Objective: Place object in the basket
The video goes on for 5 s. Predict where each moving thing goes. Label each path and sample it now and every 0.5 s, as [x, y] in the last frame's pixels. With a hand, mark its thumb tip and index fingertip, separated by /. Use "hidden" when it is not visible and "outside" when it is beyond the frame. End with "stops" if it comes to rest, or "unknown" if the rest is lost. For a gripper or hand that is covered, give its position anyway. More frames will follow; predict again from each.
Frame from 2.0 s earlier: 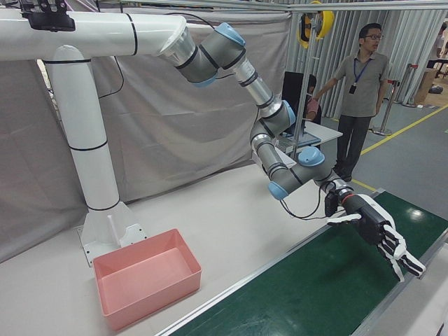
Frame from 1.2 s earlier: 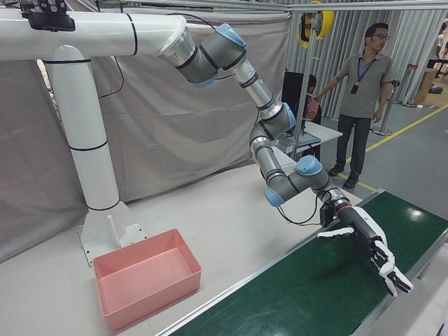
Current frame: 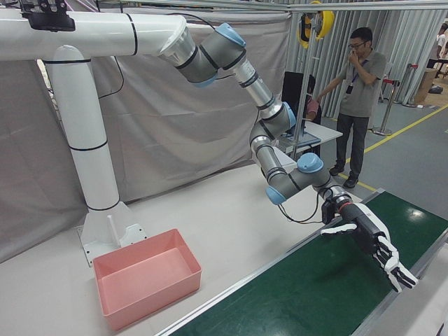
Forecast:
five-fingered robot hand: [321, 232]/[386, 270] [322, 230]/[387, 268] [322, 230]/[388, 267] [322, 230]/[387, 266] [323, 226]/[387, 263] [324, 223]/[386, 259] [323, 221]/[385, 257] [321, 219]/[383, 255] [320, 217]/[382, 252] [318, 220]/[380, 256] [316, 223]/[378, 260]

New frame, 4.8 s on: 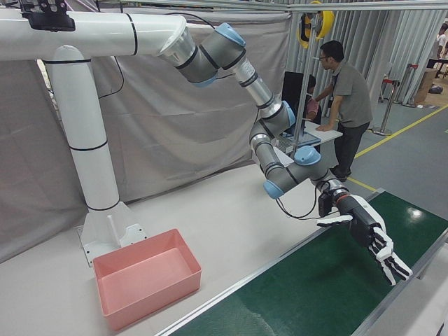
five-fingered robot hand: [317, 222]/[378, 259] [315, 226]/[376, 262] [312, 229]/[375, 266] [310, 232]/[372, 269] [309, 234]/[370, 271] [307, 237]/[367, 273] [307, 236]/[366, 273] [306, 236]/[365, 273] [305, 241]/[364, 280] [303, 248]/[363, 289] [302, 255]/[362, 298]

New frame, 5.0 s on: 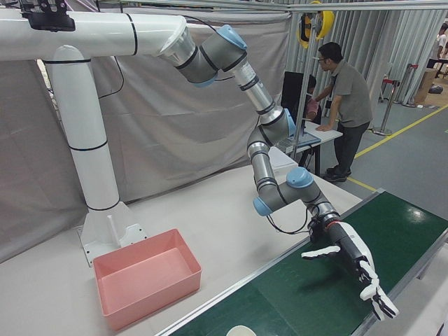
white paper cup: [242, 335] [253, 333] [263, 329] [272, 324] [281, 319] [289, 313] [297, 307] [305, 300] [312, 294] [319, 289] [323, 283]
five-fingered robot hand: [302, 255]/[362, 297] [299, 254]/[360, 298] [299, 254]/[359, 298] [299, 254]/[358, 298] [299, 254]/[357, 298] [298, 254]/[356, 298] [297, 255]/[354, 298] [298, 257]/[356, 299] [299, 258]/[357, 299] [298, 259]/[355, 300] [303, 263]/[350, 293]

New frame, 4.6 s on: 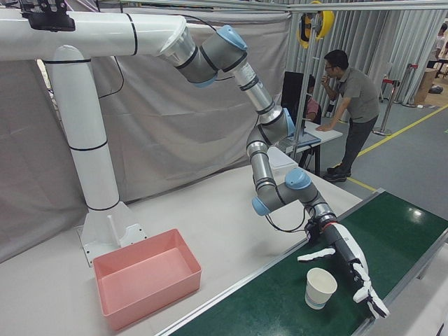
white paper cup: [320, 288] [324, 282] [329, 276] [322, 266] [287, 245] [252, 224] [216, 212] [180, 220] [169, 226] [163, 231] [164, 238]
five-fingered robot hand: [298, 259]/[355, 300] [304, 264]/[348, 291] [310, 269]/[342, 282] [306, 266]/[327, 269] [271, 245]/[289, 248] [236, 223]/[251, 226] [201, 210]/[213, 214] [167, 219]/[175, 225] [155, 222]/[160, 236] [148, 224]/[152, 248] [149, 209]/[155, 236]

